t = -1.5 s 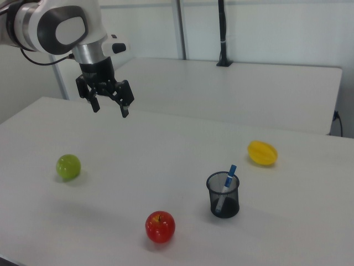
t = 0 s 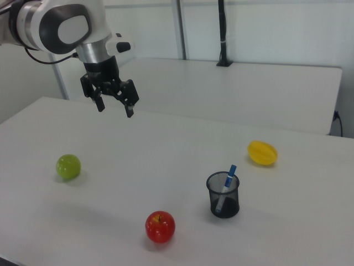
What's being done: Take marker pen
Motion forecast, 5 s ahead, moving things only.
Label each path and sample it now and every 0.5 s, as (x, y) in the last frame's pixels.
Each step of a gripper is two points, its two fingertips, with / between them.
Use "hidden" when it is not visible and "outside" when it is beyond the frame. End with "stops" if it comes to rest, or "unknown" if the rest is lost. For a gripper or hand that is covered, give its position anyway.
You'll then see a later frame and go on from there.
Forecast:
blue and white marker pen: (226, 189) (226, 189) (226, 189) (226, 189) (226, 189) (226, 189) (227, 190) (226, 177) (225, 159) (215, 143) (163, 138)
black mesh pen holder: (223, 194) (223, 194) (223, 194) (223, 194) (223, 194) (224, 194) (224, 194) (227, 196) (231, 198) (235, 200) (235, 200)
gripper: (130, 116)/(104, 111) (164, 106)/(138, 102) (203, 110)/(178, 105) (225, 131)/(207, 126) (234, 151)/(219, 148) (241, 165)/(227, 162) (244, 174)/(231, 171) (240, 173)/(236, 172) (242, 150)/(237, 149) (226, 118)/(221, 117) (173, 116)/(169, 115)

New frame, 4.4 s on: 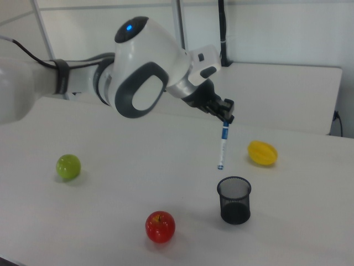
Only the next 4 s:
blue and white marker pen: (223, 144) (172, 139) (143, 143) (129, 151) (116, 160) (113, 166) stops
gripper: (232, 121)/(228, 120) (182, 115)/(178, 114) (142, 128)/(137, 126) (129, 147)/(125, 146) (122, 150)/(118, 149) (127, 150)/(115, 147) (129, 135)/(108, 129) (118, 118)/(96, 111) (120, 118)/(98, 109)

